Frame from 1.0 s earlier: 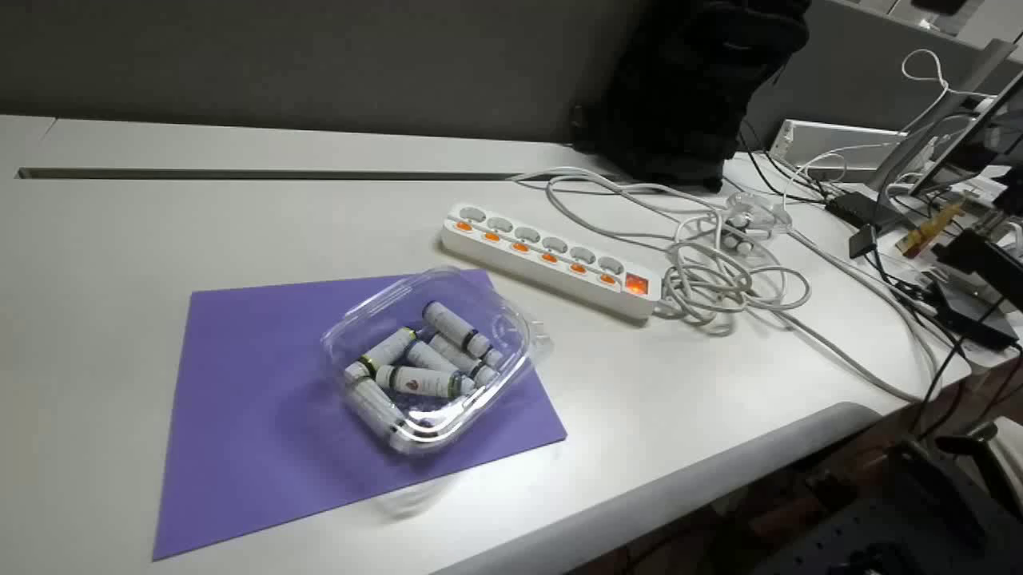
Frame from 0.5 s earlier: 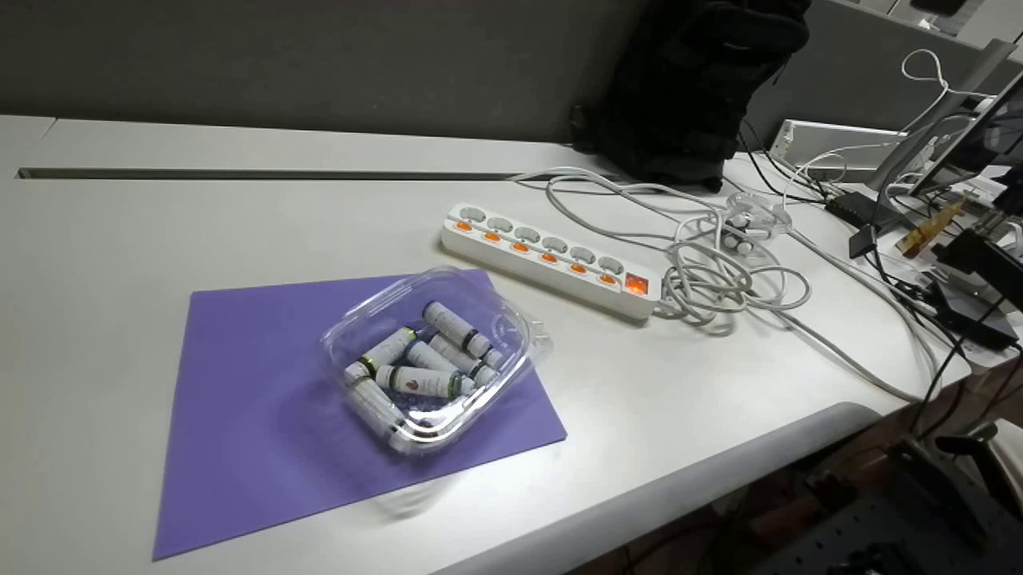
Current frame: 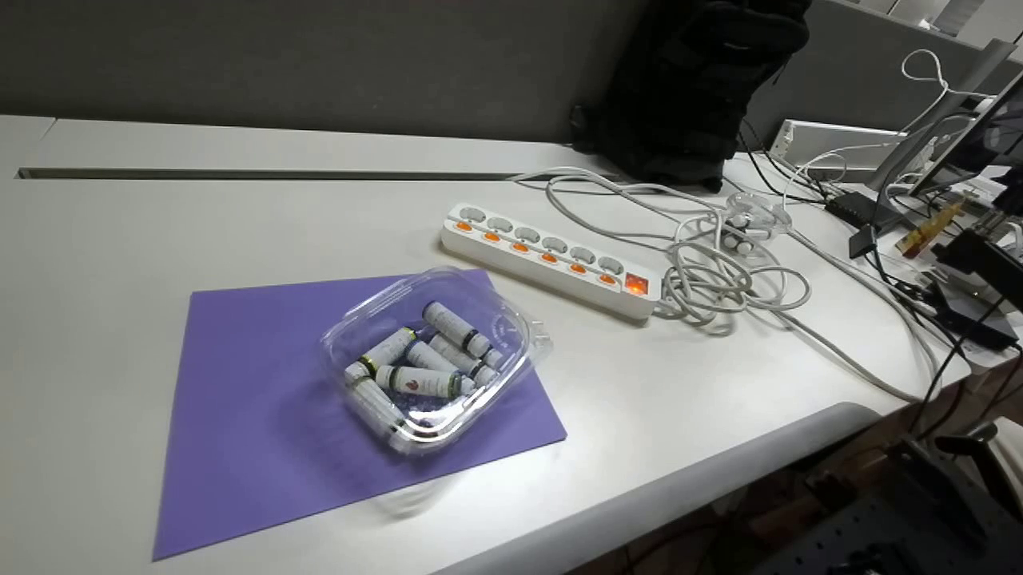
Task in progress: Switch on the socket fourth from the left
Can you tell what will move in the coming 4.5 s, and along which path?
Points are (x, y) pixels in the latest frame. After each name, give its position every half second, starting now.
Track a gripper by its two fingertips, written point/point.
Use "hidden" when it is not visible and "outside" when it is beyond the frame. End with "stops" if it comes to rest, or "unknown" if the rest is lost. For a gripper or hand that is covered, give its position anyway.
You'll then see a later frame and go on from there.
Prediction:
black robot gripper: outside outside outside (577, 192)/(585, 193) (573, 213)/(580, 215) (575, 220)/(583, 222) (564, 243)/(572, 244) (557, 249)/(564, 250) (550, 252)/(557, 254) (544, 255)/(550, 257)

